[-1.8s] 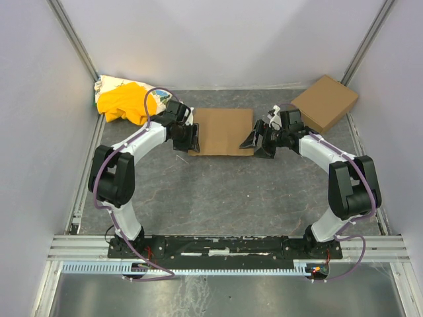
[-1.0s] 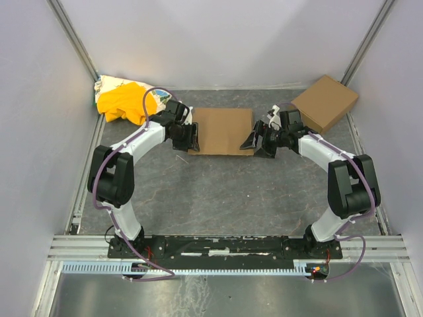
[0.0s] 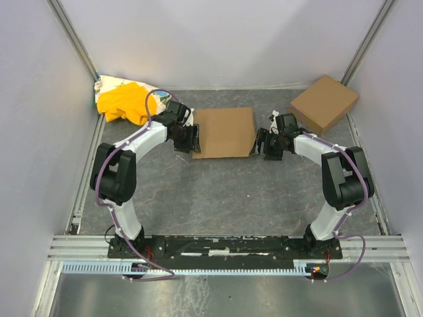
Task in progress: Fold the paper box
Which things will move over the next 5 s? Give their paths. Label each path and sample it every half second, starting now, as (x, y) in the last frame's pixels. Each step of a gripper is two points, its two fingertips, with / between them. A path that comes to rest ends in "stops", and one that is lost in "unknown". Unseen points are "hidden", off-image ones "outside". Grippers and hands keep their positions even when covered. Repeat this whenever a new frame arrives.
robot's right gripper: (250, 154)/(264, 158) (249, 150)/(264, 153) (243, 150)/(258, 152) (242, 150)/(256, 153) (241, 151)/(254, 154) (243, 153)/(257, 155) (243, 151)/(258, 153) (243, 150)/(257, 152) (241, 152)/(256, 154) stops

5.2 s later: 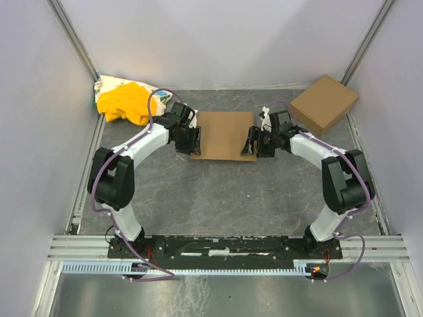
robot's left gripper: (191, 154)/(201, 155) (191, 155)/(201, 155) (191, 156)/(201, 156) (191, 156)/(201, 156) (191, 156)/(201, 156) (190, 156)/(200, 156) (192, 146)/(199, 147) (204, 158)/(206, 158) (206, 162)/(208, 162) (208, 163)/(211, 163) (215, 154)/(218, 154)
robot's right gripper: (241, 153)/(255, 156) (241, 153)/(255, 156) (241, 152)/(254, 155) (244, 157)/(258, 159) (246, 158)/(260, 160) (247, 156)/(261, 158) (244, 107)/(248, 107) (235, 90)/(236, 90) (238, 98)/(241, 99) (235, 107)/(238, 108) (238, 115)/(240, 115)

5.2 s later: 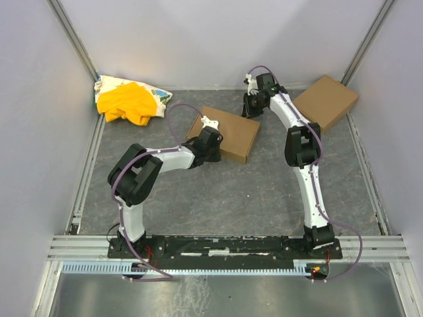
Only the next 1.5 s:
brown cardboard box: (223, 134) (222, 143) (217, 142) (217, 140)
robot's left gripper: (217, 155)/(220, 155) (232, 167)/(236, 167) (227, 164)/(239, 166) (185, 134)/(208, 137)
robot's right gripper: (241, 118)/(243, 118) (236, 124)/(238, 123) (233, 122)/(241, 120) (249, 121)/(266, 121)

